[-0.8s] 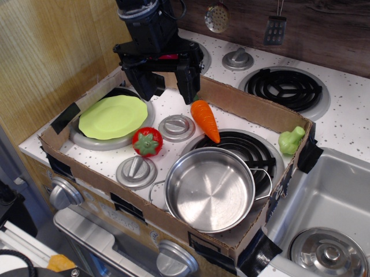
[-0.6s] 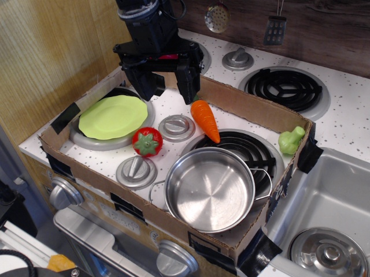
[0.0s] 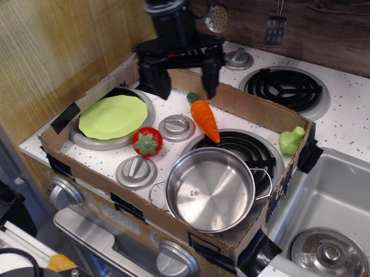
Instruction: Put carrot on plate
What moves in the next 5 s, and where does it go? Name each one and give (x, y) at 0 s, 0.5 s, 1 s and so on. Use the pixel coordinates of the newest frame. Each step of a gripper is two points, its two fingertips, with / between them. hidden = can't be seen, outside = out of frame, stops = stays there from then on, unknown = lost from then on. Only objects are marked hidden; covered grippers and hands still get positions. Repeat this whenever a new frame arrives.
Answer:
orange toy carrot: (205, 118) (205, 118) (205, 118) (205, 118) (205, 118) (206, 117) (199, 105) (169, 96) (133, 98) (120, 110) (125, 112)
black robot gripper: (164, 99)/(211, 98) (177, 101)/(223, 92) (183, 113)/(225, 102) (188, 125)/(227, 111) (194, 137)/(228, 121) (196, 134)/(222, 123) (188, 121)/(214, 114) (157, 110)/(185, 106) (121, 108)/(149, 109) (108, 119)/(135, 119) (106, 120)/(140, 119)

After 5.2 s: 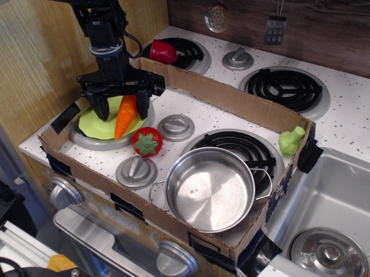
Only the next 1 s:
black robot gripper: (104, 120)/(143, 119) (101, 105)/(142, 108) (104, 78)/(147, 84)

